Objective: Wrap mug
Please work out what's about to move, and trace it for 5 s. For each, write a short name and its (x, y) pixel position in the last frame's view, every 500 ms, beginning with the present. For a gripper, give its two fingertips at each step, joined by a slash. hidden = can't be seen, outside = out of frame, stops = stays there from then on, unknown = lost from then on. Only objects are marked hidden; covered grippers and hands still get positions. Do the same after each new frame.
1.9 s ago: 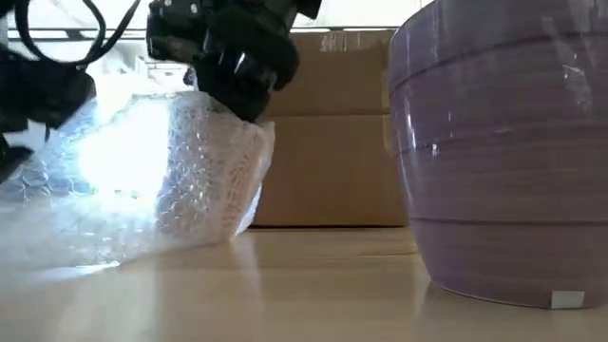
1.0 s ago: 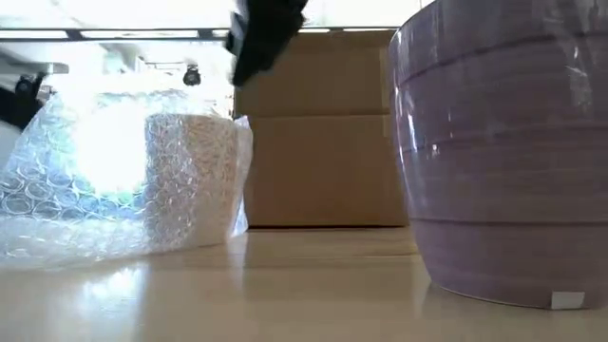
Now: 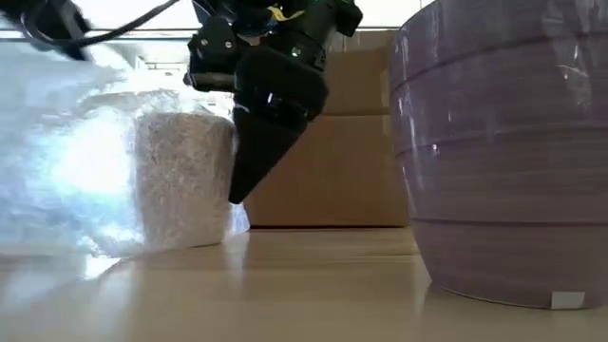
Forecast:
pink patterned mug: (186, 181) (166, 180) (160, 178) (163, 178) (166, 179) (166, 179) (166, 179) (166, 180) (159, 176) (157, 174) (161, 176)
clear bubble wrap sheet: (109, 161) (107, 166) (105, 167) (105, 158) (105, 151) (106, 149) (107, 148) (107, 147) (106, 144) (107, 143) (109, 139)
left gripper: (84, 61)/(92, 57) (149, 100)/(156, 96) (150, 111)/(162, 107) (123, 73)/(138, 69) (107, 58)/(124, 53) (104, 76)/(122, 70) (100, 94)/(120, 88) (85, 80)/(109, 74) (67, 100)/(99, 90) (73, 100)/(106, 90) (108, 68)/(135, 65)
right gripper: (231, 202)/(238, 202) (217, 145)/(225, 144) (184, 129)/(198, 130) (176, 130)/(192, 133) (180, 131)/(196, 134) (179, 129)/(196, 132) (178, 126)/(195, 130) (175, 122)/(193, 127) (175, 116)/(191, 119) (157, 86)/(171, 89) (170, 118)/(188, 123)

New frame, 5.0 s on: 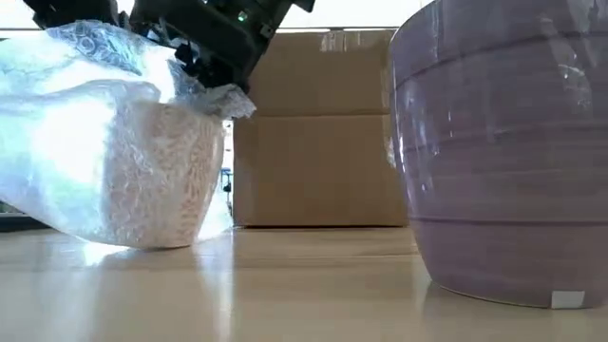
clear bubble wrap sheet: (109, 139) (110, 139) (125, 161) (131, 164) (138, 166) (145, 166) (151, 166) (151, 165) (149, 163) (146, 162) (145, 160)
left gripper: (108, 68)/(135, 65) (88, 72)/(119, 63) (113, 124)/(137, 113) (127, 89)/(107, 99) (135, 75)/(89, 98) (133, 93)/(87, 117) (132, 107)/(87, 133) (135, 96)/(88, 120) (132, 86)/(89, 102) (118, 107)/(95, 109) (113, 113)/(98, 110)
right gripper: (170, 118)/(188, 123) (170, 120)/(188, 123) (175, 125)/(192, 128) (170, 125)/(187, 128) (166, 125)/(183, 129) (164, 126)/(181, 130) (159, 115)/(175, 119) (158, 98)/(171, 102) (166, 122)/(182, 124) (170, 103)/(183, 105) (173, 111)/(187, 114)

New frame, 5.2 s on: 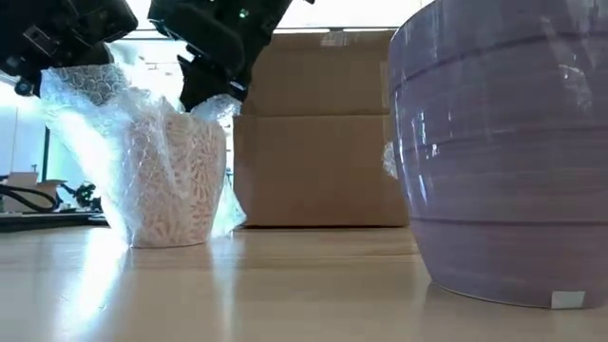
pink patterned mug: (172, 180) (170, 180) (172, 180) (175, 179) (181, 179) (181, 179) (181, 179) (179, 179) (163, 179) (145, 178) (147, 179)
clear bubble wrap sheet: (144, 160) (140, 159) (140, 159) (153, 162) (160, 161) (164, 163) (167, 164) (168, 166) (155, 167) (139, 170) (140, 171)
left gripper: (113, 111)/(98, 109) (100, 108)/(87, 105) (102, 106)/(87, 105) (129, 101)/(104, 106) (113, 83)/(90, 97) (108, 113)/(101, 114) (104, 143)/(113, 131) (100, 163)/(118, 141) (84, 157)/(104, 131) (69, 140)/(92, 115) (85, 135)/(104, 116)
right gripper: (174, 122)/(190, 124) (172, 132)/(189, 135) (179, 119)/(195, 122) (169, 130)/(186, 134) (175, 134)/(192, 137) (175, 134)/(192, 137) (175, 134)/(192, 137) (170, 134)/(188, 137) (145, 131)/(163, 135) (118, 125)/(136, 132) (121, 128)/(140, 134)

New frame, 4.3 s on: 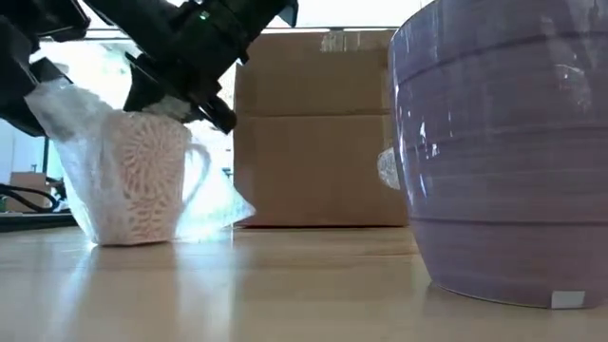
pink patterned mug: (143, 178) (146, 179) (149, 180) (152, 181) (150, 181) (151, 181) (152, 181) (157, 181) (157, 181) (158, 181) (163, 181)
clear bubble wrap sheet: (139, 169) (140, 170) (141, 172) (143, 173) (142, 173) (139, 171) (136, 171) (139, 171) (139, 170) (144, 168) (156, 170)
left gripper: (63, 143)/(86, 114) (79, 137)/(99, 116) (94, 132)/(112, 117) (110, 126)/(124, 119) (109, 122)/(124, 116) (115, 119)/(129, 113) (141, 118)/(151, 111) (141, 129)/(154, 122) (135, 124)/(150, 115) (108, 96)/(133, 80) (119, 109)/(138, 99)
right gripper: (117, 124)/(135, 131) (120, 127)/(138, 133) (123, 130)/(142, 136) (126, 132)/(145, 138) (177, 111)/(187, 115) (167, 130)/(182, 134) (165, 113)/(180, 118) (173, 96)/(185, 102) (159, 132)/(177, 137) (153, 135)/(171, 140) (151, 111)/(162, 115)

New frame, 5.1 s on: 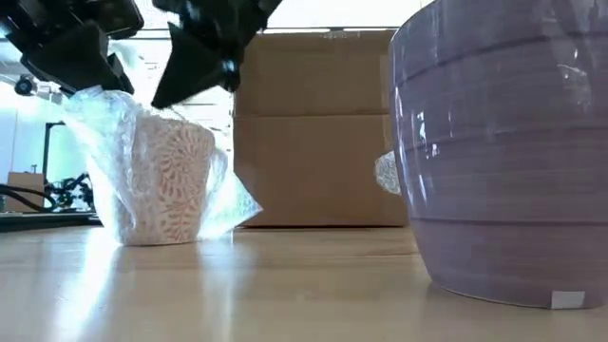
pink patterned mug: (164, 181) (165, 181) (166, 181) (155, 181) (141, 181) (127, 180) (110, 180) (116, 179) (117, 179) (127, 178) (119, 178)
clear bubble wrap sheet: (159, 171) (160, 171) (160, 170) (148, 169) (133, 167) (120, 168) (111, 171) (113, 170) (112, 167) (123, 169) (119, 170)
left gripper: (123, 113)/(141, 105) (124, 115)/(142, 106) (124, 117)/(144, 107) (121, 118)/(142, 106) (117, 119)/(140, 105) (121, 104)/(128, 98) (139, 67)/(102, 85) (90, 86)/(103, 74) (91, 101)/(115, 83) (97, 115)/(124, 94) (87, 93)/(120, 75)
right gripper: (151, 105)/(161, 108) (155, 119)/(169, 123) (160, 134)/(177, 139) (166, 151)/(181, 155) (173, 170)/(185, 173) (167, 147)/(177, 151) (140, 63)/(151, 69) (129, 122)/(147, 128) (123, 119)/(142, 126) (125, 87)/(135, 92) (116, 115)/(134, 122)

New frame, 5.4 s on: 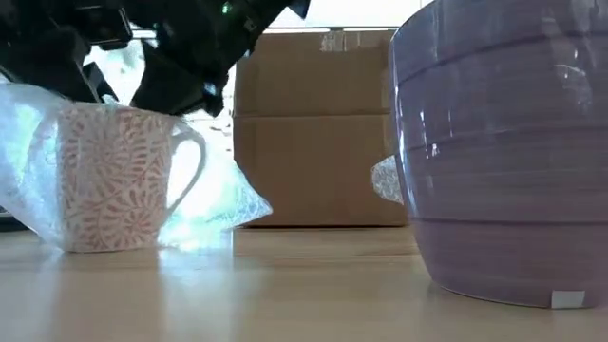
pink patterned mug: (121, 178) (123, 178) (121, 178) (126, 178) (125, 178) (134, 178) stops
clear bubble wrap sheet: (121, 171) (121, 170) (121, 170) (123, 170) (122, 169) (128, 168) (129, 169) (144, 171) (150, 171) stops
left gripper: (99, 118)/(122, 106) (113, 111)/(127, 101) (103, 97)/(116, 86) (97, 89)/(116, 73) (75, 81)/(111, 61) (63, 96)/(97, 79) (59, 110)/(96, 90) (84, 114)/(108, 98) (92, 115)/(114, 102) (82, 114)/(105, 98) (64, 112)/(92, 88)
right gripper: (124, 113)/(142, 121) (113, 115)/(131, 122) (99, 113)/(117, 121) (117, 96)/(131, 105) (94, 104)/(110, 113) (111, 115)/(128, 123) (110, 117)/(128, 124) (108, 117)/(126, 124) (113, 104)/(129, 112) (104, 101)/(120, 109) (113, 111)/(130, 119)

